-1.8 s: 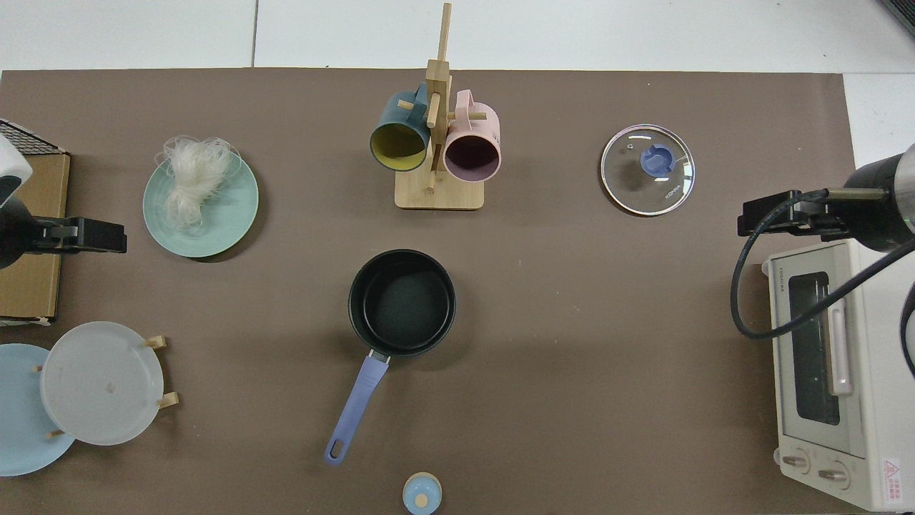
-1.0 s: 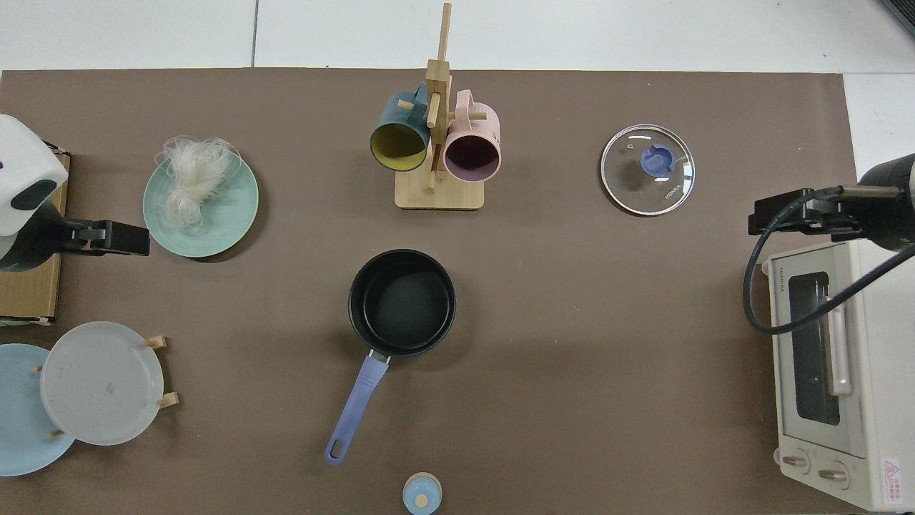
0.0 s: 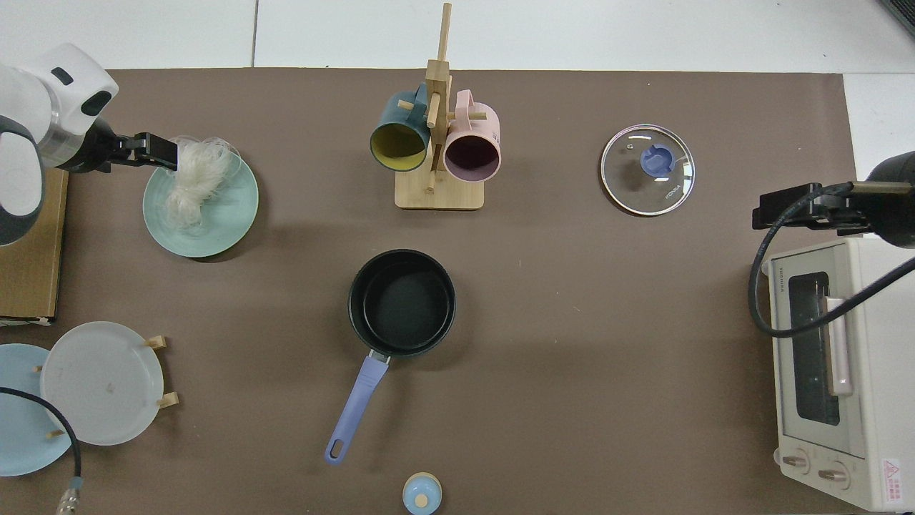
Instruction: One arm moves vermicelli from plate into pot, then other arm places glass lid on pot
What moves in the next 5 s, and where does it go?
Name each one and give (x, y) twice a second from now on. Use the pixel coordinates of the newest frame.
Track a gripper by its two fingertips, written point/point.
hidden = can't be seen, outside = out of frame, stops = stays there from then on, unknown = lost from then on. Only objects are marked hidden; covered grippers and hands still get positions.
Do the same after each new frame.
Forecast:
white vermicelli bundle: (194, 180) (194, 180) (194, 181) (189, 177) (213, 191) (261, 222) (367, 275) (397, 301) stops
left gripper: (176, 163)/(179, 150) (207, 172)/(209, 157) (223, 180)/(224, 167) (218, 177)/(219, 167) (243, 187)/(244, 176) (297, 212)/(297, 199) (399, 259)/(398, 247) (430, 292)/(429, 276) (403, 279)/(402, 265) (317, 246)/(318, 234) (243, 228)/(246, 217)
right gripper: (759, 202)/(753, 220) (755, 202)/(749, 221) (750, 203)/(744, 223) (745, 202)/(740, 222) (741, 205)/(737, 224) (736, 212)/(732, 232) (746, 213)/(743, 233) (733, 178)/(732, 198) (675, 133)/(674, 152) (645, 130)/(646, 153) (649, 145)/(649, 169)

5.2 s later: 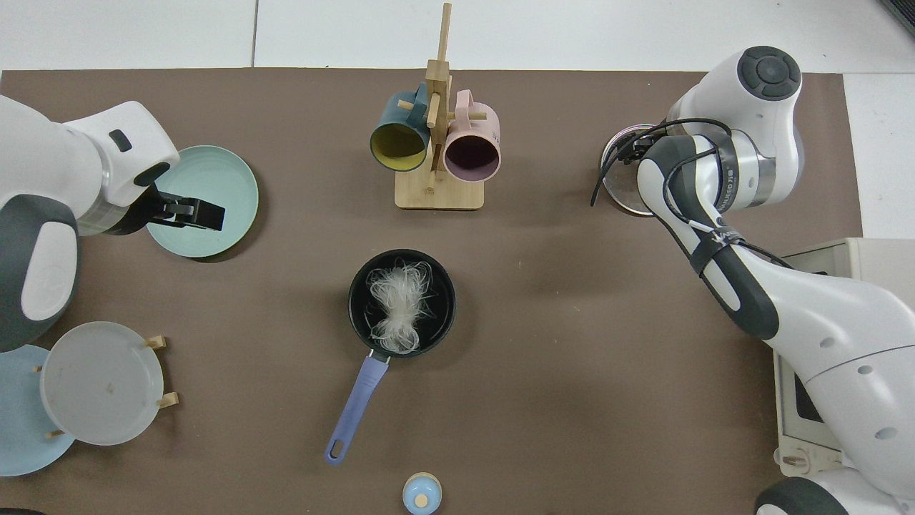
glass lid with blue knob: (648, 169) (648, 169) (648, 169) (637, 172) (557, 217) (462, 276) hidden hidden hidden hidden (400, 302)
left gripper: (222, 225)/(224, 213) (172, 239)/(175, 224) (162, 239)/(163, 223) stops
right gripper: (652, 149)/(652, 173) (655, 153)/(655, 172) (655, 154)/(655, 169) (643, 155)/(644, 170) (556, 202)/(563, 215) (435, 271)/(450, 280) (391, 288)/(407, 295) (389, 293)/(405, 300) (389, 296)/(405, 303) (385, 294)/(408, 305) (399, 277)/(425, 289)

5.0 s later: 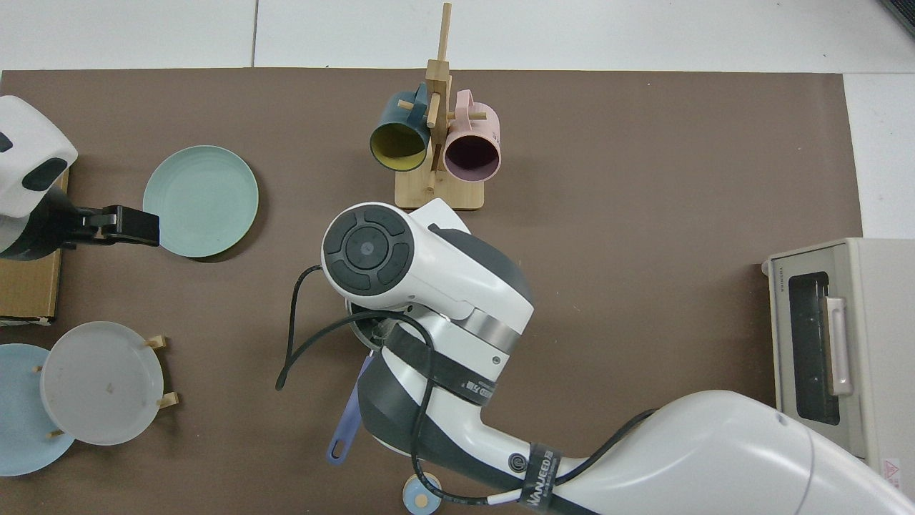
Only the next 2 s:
right gripper: (400, 276)/(426, 288) (510, 217)/(529, 234) (633, 184)/(635, 205) (691, 197)/(693, 218) (735, 220)/(738, 240)

